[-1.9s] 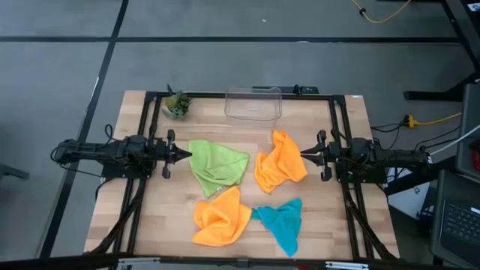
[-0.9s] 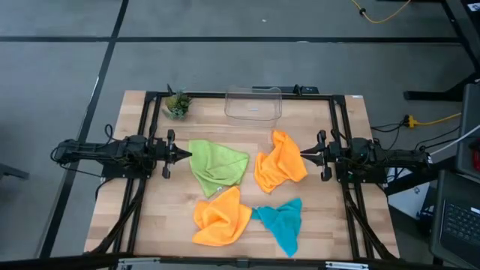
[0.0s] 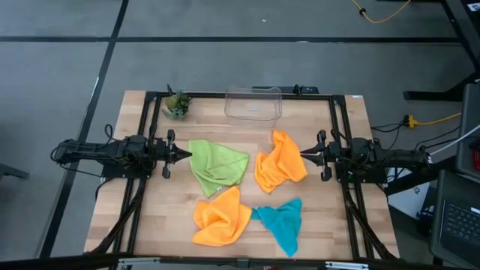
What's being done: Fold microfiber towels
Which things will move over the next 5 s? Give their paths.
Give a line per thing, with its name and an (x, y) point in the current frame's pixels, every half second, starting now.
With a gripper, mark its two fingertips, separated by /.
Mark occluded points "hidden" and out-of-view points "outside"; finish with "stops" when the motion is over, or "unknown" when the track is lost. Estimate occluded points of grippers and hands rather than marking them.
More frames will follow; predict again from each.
robot's left gripper: (192, 155)/(192, 155) (192, 155)/(192, 155) (192, 153)/(192, 153) (191, 152)/(191, 152) (190, 151)/(190, 151) (187, 141)/(187, 141) (188, 140)/(188, 144) (189, 133)/(190, 138) (201, 133)/(203, 138) stops
robot's right gripper: (300, 156)/(300, 153) (302, 152)/(302, 150) (301, 144)/(302, 142) (303, 136)/(304, 134) (303, 137)/(304, 134) (304, 145)/(304, 140) (315, 137)/(318, 124) (304, 133)/(307, 122) (265, 147)/(267, 136) (249, 162)/(248, 151) (248, 168)/(245, 157)

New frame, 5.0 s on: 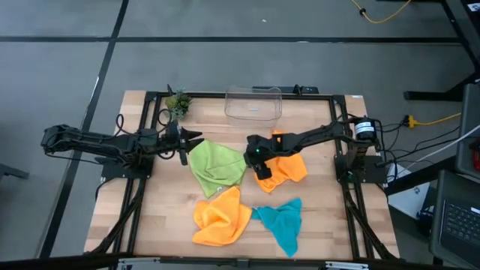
green microfiber towel: (217, 165) (217, 165) (217, 165) (217, 165) (216, 165) (216, 159) (217, 148) (218, 141) (234, 126) (245, 107) (236, 107)
robot's left gripper: (203, 134)/(204, 139) (203, 134)/(204, 139) (203, 134)/(204, 139) (203, 134)/(204, 139) (203, 134)/(204, 139) (204, 133)/(205, 138) (224, 130)/(227, 136) (222, 118)/(226, 123) (218, 123)/(221, 128) (236, 130)/(239, 136) (230, 112)/(235, 117)
robot's right gripper: (248, 168)/(245, 157) (249, 167)/(245, 156) (247, 166)/(244, 157) (246, 166)/(243, 157) (245, 161)/(244, 158) (236, 150)/(236, 150) (229, 123)/(229, 123) (234, 124)/(234, 124) (233, 107)/(233, 107) (248, 70)/(248, 70) (236, 93)/(236, 93)

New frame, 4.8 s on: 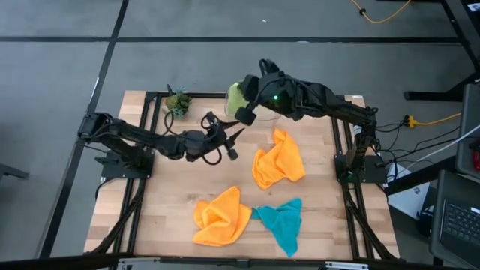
green microfiber towel: (239, 100) (232, 118) (243, 133) (233, 128) (233, 141) (232, 157) (231, 162) (228, 151) (225, 140) (223, 135) (228, 144)
robot's left gripper: (240, 120)/(244, 126) (223, 118)/(228, 123) (230, 131)/(234, 137) (232, 133)/(236, 139) (232, 123)/(236, 129) (234, 138)/(237, 144) (224, 145)/(226, 151) (223, 159)/(226, 165) (228, 145)/(232, 151) (231, 142)/(235, 148) (221, 141)/(226, 146)
robot's right gripper: (237, 86)/(237, 86) (245, 102)/(245, 102) (236, 107)/(236, 107) (232, 99)/(232, 99) (224, 125)/(224, 125) (229, 143)/(229, 143) (228, 137)/(228, 137) (222, 113)/(222, 113) (219, 114)/(219, 114) (223, 113)/(223, 113) (233, 129)/(233, 129)

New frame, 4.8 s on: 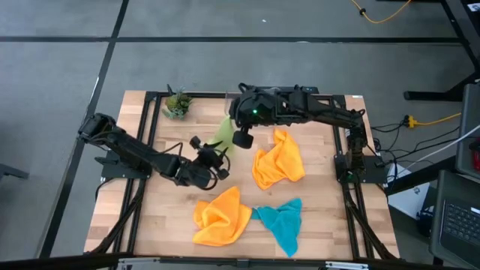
green microfiber towel: (223, 138) (232, 154) (232, 161) (229, 155) (238, 160) (245, 167) (245, 167) (245, 167) (245, 167) (244, 170) (244, 172)
robot's left gripper: (222, 142)/(227, 147) (226, 139)/(230, 144) (230, 155)/(233, 161) (215, 162)/(219, 167) (215, 162)/(218, 167) (215, 163)/(218, 168) (218, 162)/(221, 167) (220, 156)/(223, 161) (220, 156)/(224, 161) (220, 156)/(224, 161) (236, 162)/(237, 168)
robot's right gripper: (230, 119)/(230, 119) (231, 146)/(231, 146) (227, 132)/(227, 131) (245, 138)/(245, 138) (272, 152)/(272, 148) (288, 160)/(288, 153) (270, 173)/(270, 167) (260, 172)/(261, 166) (263, 184)/(263, 174) (263, 194)/(261, 183) (256, 185)/(255, 174)

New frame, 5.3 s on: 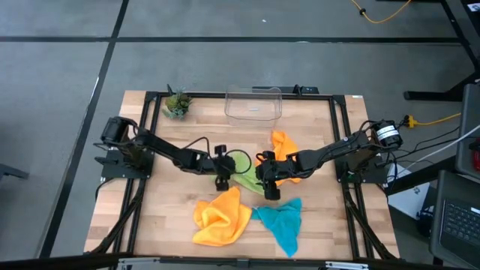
green microfiber towel: (245, 173) (246, 173) (245, 173) (244, 172) (242, 171) (239, 169) (235, 163) (236, 156) (236, 149) (233, 148) (229, 150)
robot's left gripper: (235, 166)/(236, 172) (232, 162)/(232, 168) (233, 162)/(232, 168) (232, 164)/(232, 167) (234, 161)/(234, 161) (233, 149)/(233, 149) (234, 141)/(234, 141) (238, 135)/(238, 135) (236, 129)/(236, 129) (230, 116)/(230, 116) (203, 144)/(203, 144)
robot's right gripper: (257, 184)/(256, 173) (255, 178)/(256, 167) (255, 176)/(255, 165) (255, 176)/(255, 166) (256, 178)/(256, 167) (249, 177)/(251, 167) (243, 163)/(248, 154) (240, 154)/(245, 146) (249, 154)/(254, 147) (245, 167)/(249, 159) (244, 179)/(245, 170)

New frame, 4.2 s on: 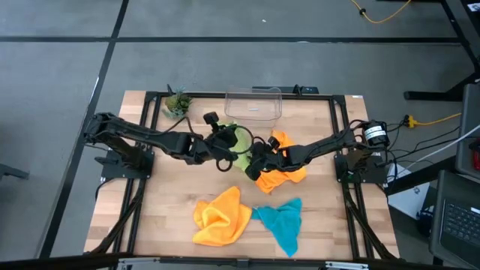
green microfiber towel: (235, 147) (231, 149) (227, 151) (226, 151) (225, 151) (225, 150) (224, 148) (226, 148) (233, 148) (227, 148) (222, 149)
robot's left gripper: (236, 124)/(236, 124) (223, 121)/(223, 121) (198, 155)/(198, 155) (199, 158)/(199, 158) (201, 158)/(201, 158) (201, 158)/(201, 158) (200, 157)/(200, 157) (190, 142)/(190, 142) (191, 135)/(191, 135) (179, 116)/(179, 116) (173, 119)/(173, 119)
robot's right gripper: (248, 158)/(254, 151) (244, 173)/(247, 165) (242, 183)/(242, 174) (237, 178)/(237, 169) (236, 178)/(236, 169) (238, 175)/(239, 168) (240, 171)/(240, 171) (245, 149)/(245, 148) (261, 126)/(261, 126) (253, 118)/(253, 118) (248, 120)/(248, 120)

